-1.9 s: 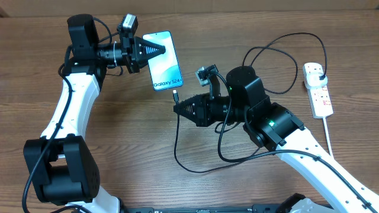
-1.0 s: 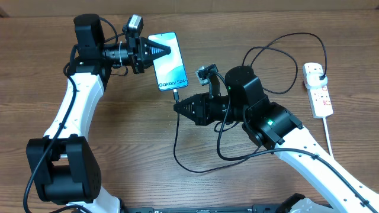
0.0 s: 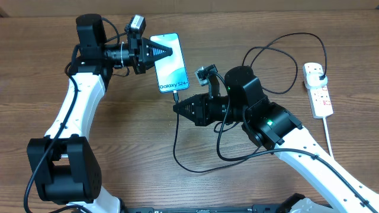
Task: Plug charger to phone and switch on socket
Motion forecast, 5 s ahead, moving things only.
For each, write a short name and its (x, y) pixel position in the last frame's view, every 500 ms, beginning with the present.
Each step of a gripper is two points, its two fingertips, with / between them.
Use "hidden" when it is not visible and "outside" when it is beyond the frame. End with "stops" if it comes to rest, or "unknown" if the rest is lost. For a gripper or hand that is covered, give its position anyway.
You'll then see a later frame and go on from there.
Galaxy smartphone: (169, 63) (169, 64) (173, 65) (176, 66) (176, 66) (168, 64) (161, 73) (155, 83) (151, 85) (149, 82) (148, 87)
black charger cable plug: (176, 96) (175, 98) (177, 99) (180, 101) (180, 101) (174, 99) (167, 107) (160, 114) (155, 113) (150, 108) (149, 113)
robot's left gripper: (172, 52)/(172, 51) (172, 53)/(172, 53) (178, 55)/(178, 55) (179, 55)/(179, 55) (179, 55)/(179, 55) (171, 53)/(171, 53) (166, 61)/(166, 61) (155, 81)/(155, 81) (148, 59)/(148, 59) (151, 75)/(151, 74) (150, 83)/(151, 83)
robot's right gripper: (176, 107)/(176, 107) (176, 108)/(176, 108) (176, 110)/(176, 110) (179, 110)/(179, 110) (179, 107)/(181, 107) (178, 108)/(189, 106) (185, 109)/(199, 109) (190, 110)/(205, 110) (192, 110)/(207, 111) (194, 113)/(209, 114) (195, 112)/(211, 113)

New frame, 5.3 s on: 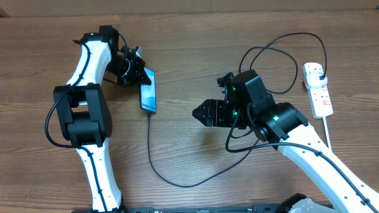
Galaxy smartphone: (147, 89) (149, 91) (150, 93) (149, 95) (150, 96) stops
robot's left gripper: (150, 83)/(150, 83) (153, 87)/(154, 87) (149, 88)/(153, 87) (148, 90)/(153, 88) (144, 91)/(154, 89) (140, 92)/(151, 89) (131, 79)/(141, 77) (98, 31)/(123, 26) (92, 33)/(127, 26) stops
robot's right gripper: (195, 114)/(211, 114) (195, 114)/(211, 114) (196, 114)/(211, 115) (196, 115)/(212, 116) (196, 115)/(212, 116) (196, 115)/(212, 116) (197, 116)/(213, 117) (215, 114)/(215, 114) (269, 94)/(269, 94) (330, 79)/(330, 79) (339, 81)/(339, 81)

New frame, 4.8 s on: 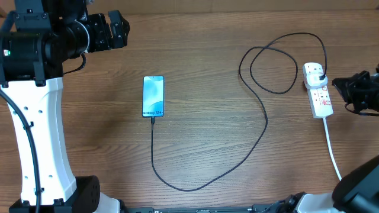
robot's right gripper: (335, 82)/(335, 82) (337, 82)/(337, 82) (330, 87)/(330, 87) (328, 87)/(328, 87) (327, 86)/(327, 86) (325, 87)/(325, 87) (324, 87)/(324, 87) (324, 88)/(324, 88) (322, 88)/(322, 88) (350, 92)/(350, 92) (340, 64)/(340, 64)

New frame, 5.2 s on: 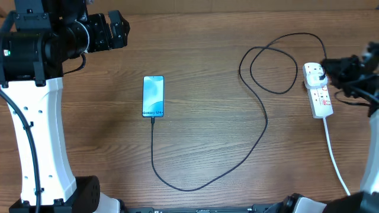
robot's right gripper: (319, 62)/(319, 62) (289, 70)/(289, 70) (299, 85)/(300, 85) (284, 107)/(321, 111) (281, 108)/(317, 113) (281, 85)/(317, 88) (281, 102)/(315, 100) (273, 111)/(305, 107) (270, 117)/(300, 113) (265, 120)/(294, 117) (264, 121)/(293, 117)

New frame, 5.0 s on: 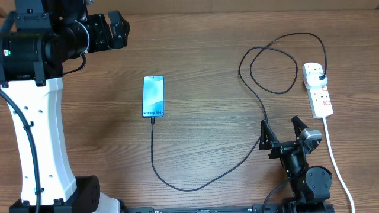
robot's left gripper: (93, 34)/(128, 28) (93, 34)/(128, 28) (93, 51)/(129, 44) (96, 116)/(131, 111) (95, 106)/(130, 106) (99, 115)/(134, 119) (100, 119)/(135, 123) (105, 122)/(138, 127) stops

